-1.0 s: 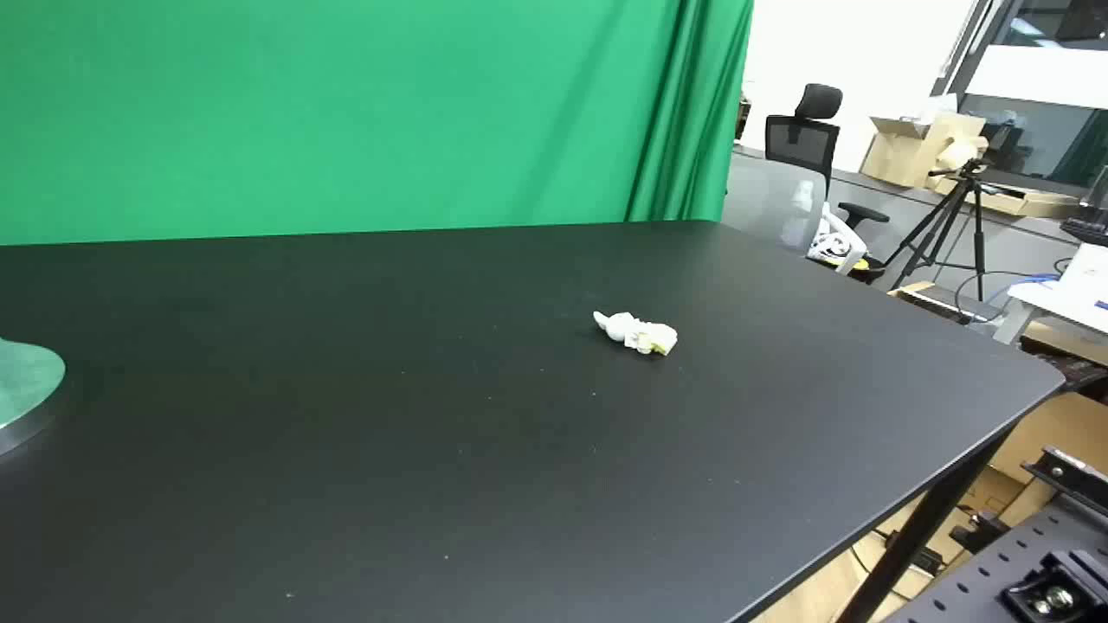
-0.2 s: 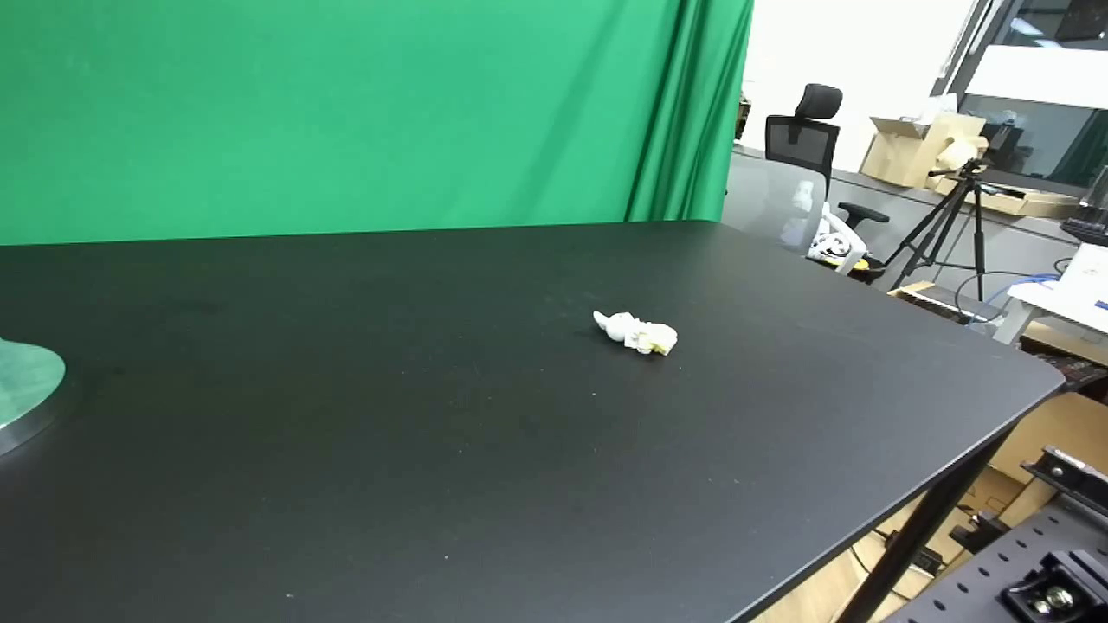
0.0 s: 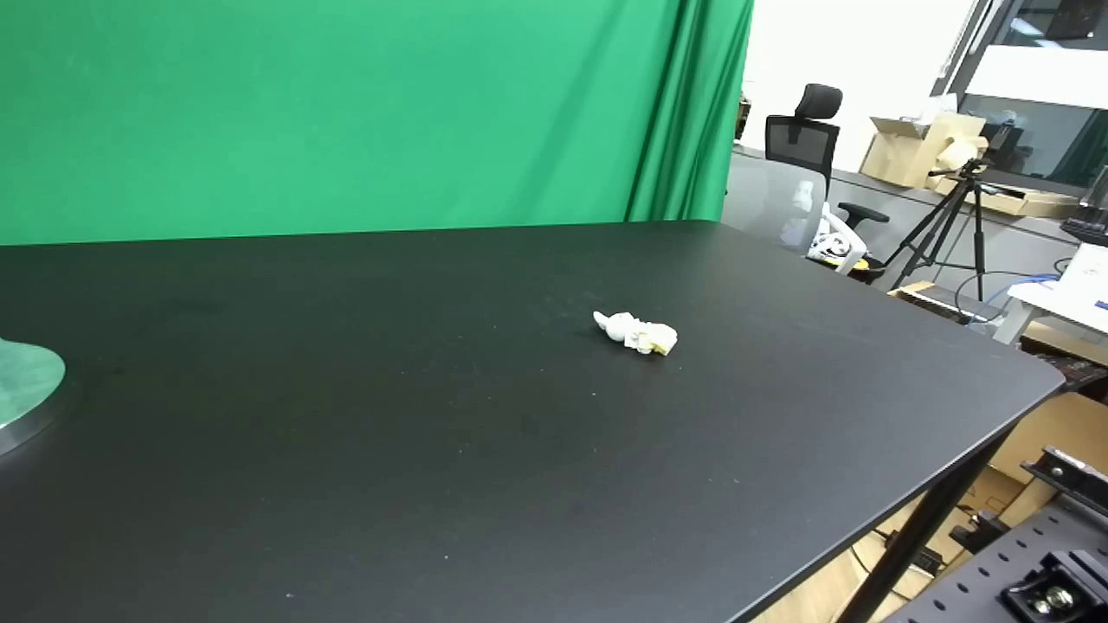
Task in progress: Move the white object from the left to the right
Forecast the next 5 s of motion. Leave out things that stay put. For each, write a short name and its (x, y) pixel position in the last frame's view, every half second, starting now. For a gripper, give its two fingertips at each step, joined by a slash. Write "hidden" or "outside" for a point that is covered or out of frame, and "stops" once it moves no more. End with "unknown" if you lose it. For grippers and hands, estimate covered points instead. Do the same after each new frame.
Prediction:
small white plush toy: (637, 334) (637, 334) (637, 334) (637, 334) (637, 334) (637, 334) (637, 334) (637, 334) (631, 331) (603, 318) (556, 299)
black two-finger gripper: outside (863, 74)/(898, 72) (774, 151)/(789, 144) (731, 194)/(744, 182) (694, 239)/(708, 220) (668, 286)/(686, 259) (657, 323)/(674, 291) (656, 346)/(669, 317) (645, 345)/(654, 332) (615, 327)/(629, 317) (557, 310)/(582, 303)

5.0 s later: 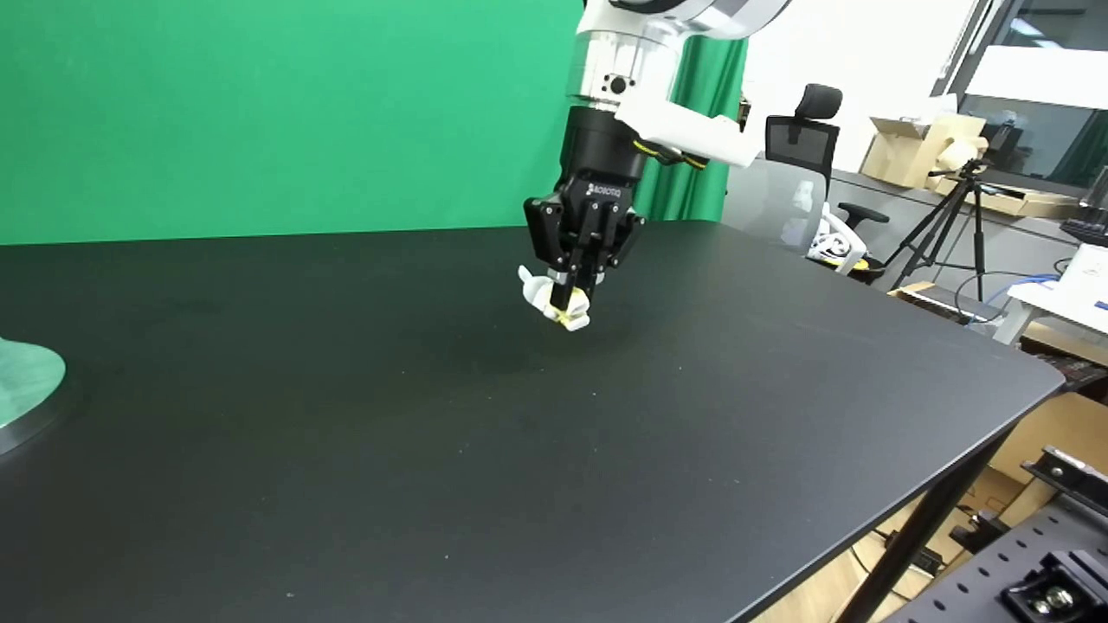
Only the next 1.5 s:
small white plush toy: (556, 299) (557, 317) (557, 335) (557, 337)
black two-finger gripper: (557, 310)/(582, 303) (545, 314)/(587, 313) (533, 318)/(591, 324) (510, 269)/(589, 283)

